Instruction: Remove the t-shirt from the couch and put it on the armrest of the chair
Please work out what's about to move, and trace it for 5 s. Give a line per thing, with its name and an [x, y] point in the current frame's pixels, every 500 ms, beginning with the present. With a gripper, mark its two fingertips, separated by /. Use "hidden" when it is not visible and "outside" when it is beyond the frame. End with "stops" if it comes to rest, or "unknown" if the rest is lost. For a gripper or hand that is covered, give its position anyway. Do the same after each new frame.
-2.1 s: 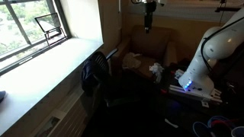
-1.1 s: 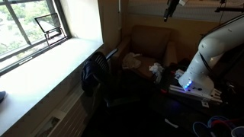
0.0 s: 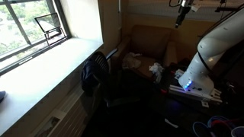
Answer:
gripper: [179, 25]/[177, 28] [177, 26]/[173, 30] [176, 28]/[171, 32] [172, 40]/[170, 41] [165, 48]/[164, 51] [164, 48]/[163, 51] [164, 56]/[164, 59] [158, 66]/[160, 68] [158, 63]/[160, 66] [146, 68]/[149, 71] [140, 69]/[145, 71]

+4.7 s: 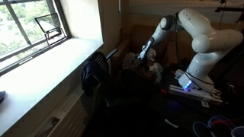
gripper: [141, 69]/[146, 72] [140, 68]/[146, 71] [134, 67]/[140, 69] [134, 66]/[140, 67] [135, 68]/[142, 69] [134, 66]/[140, 65] [134, 66]/[140, 65] [134, 66]/[140, 65] [133, 64]/[139, 64] [132, 60]/[138, 61] [132, 62]/[138, 63]

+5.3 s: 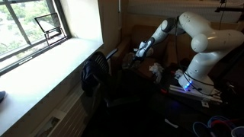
beige t-shirt: [131, 62] [131, 62] [131, 61] [131, 61] [128, 54] [128, 45] [126, 56] [124, 59] [117, 68] [120, 78] [122, 88]
gripper: [134, 63]/[140, 63] [133, 63]/[136, 63] [134, 63]/[134, 63] [128, 52]/[128, 52] [127, 35]/[127, 35] [130, 20]/[130, 20] [129, 21]/[129, 21] [123, 29]/[124, 29] [116, 35]/[116, 34] [117, 50]/[117, 50] [118, 59]/[118, 59]

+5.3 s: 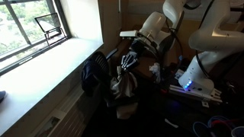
beige t-shirt: [124, 94] [125, 99] [126, 103] [126, 105] [127, 105] [127, 106] [130, 106] [133, 105] [134, 105] [135, 104] [132, 107]
gripper: [121, 74]/[121, 73] [137, 108]/[136, 108] [139, 119]/[138, 119] [137, 116]/[130, 114] [140, 125]/[140, 125] [144, 126]/[140, 125] [158, 133]/[157, 133] [158, 130]/[156, 130] [162, 124]/[162, 124] [167, 121]/[164, 123] [163, 114]/[156, 117]

